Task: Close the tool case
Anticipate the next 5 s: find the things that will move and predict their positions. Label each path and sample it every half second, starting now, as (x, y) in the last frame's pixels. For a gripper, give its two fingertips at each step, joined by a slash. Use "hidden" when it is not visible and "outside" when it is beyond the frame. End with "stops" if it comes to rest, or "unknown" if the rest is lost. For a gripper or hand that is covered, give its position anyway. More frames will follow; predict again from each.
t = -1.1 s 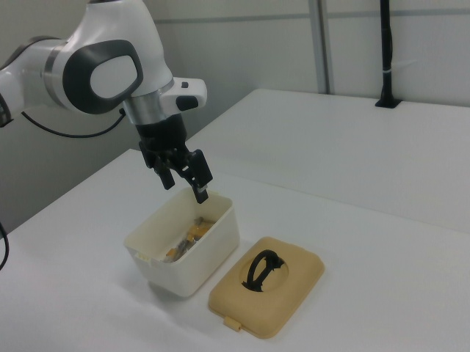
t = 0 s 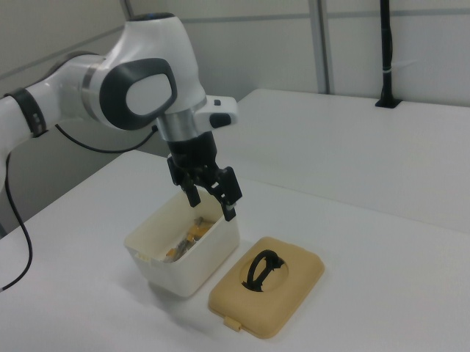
tan lid with black handle: (267, 285) (267, 285) (267, 285) (267, 285) (265, 284) (264, 282) (264, 278) (265, 260) (242, 241) (219, 222) (199, 208)
gripper: (230, 217)/(198, 205) (258, 224)/(225, 213) (268, 250)/(235, 241) (271, 264)/(240, 255) (265, 269)/(248, 263) (264, 266)/(256, 263) (260, 263)/(257, 262) (266, 238)/(262, 237) (270, 210)/(267, 208) (225, 194)/(222, 192) (188, 190)/(186, 189)

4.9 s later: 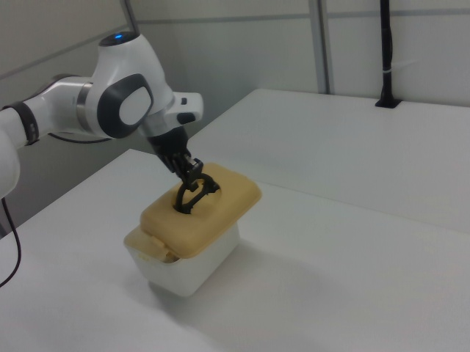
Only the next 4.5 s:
tan lid with black handle: (201, 208) (192, 211) (182, 214) (179, 217) (180, 221) stops
gripper: (196, 189)/(193, 188) (175, 196)/(172, 195) (178, 197)/(175, 196) (173, 199)/(170, 198) (178, 203)/(170, 201) (188, 199)/(165, 193) (201, 191)/(175, 184) (193, 193)/(164, 186) (198, 202)/(166, 191) (199, 205)/(167, 194)

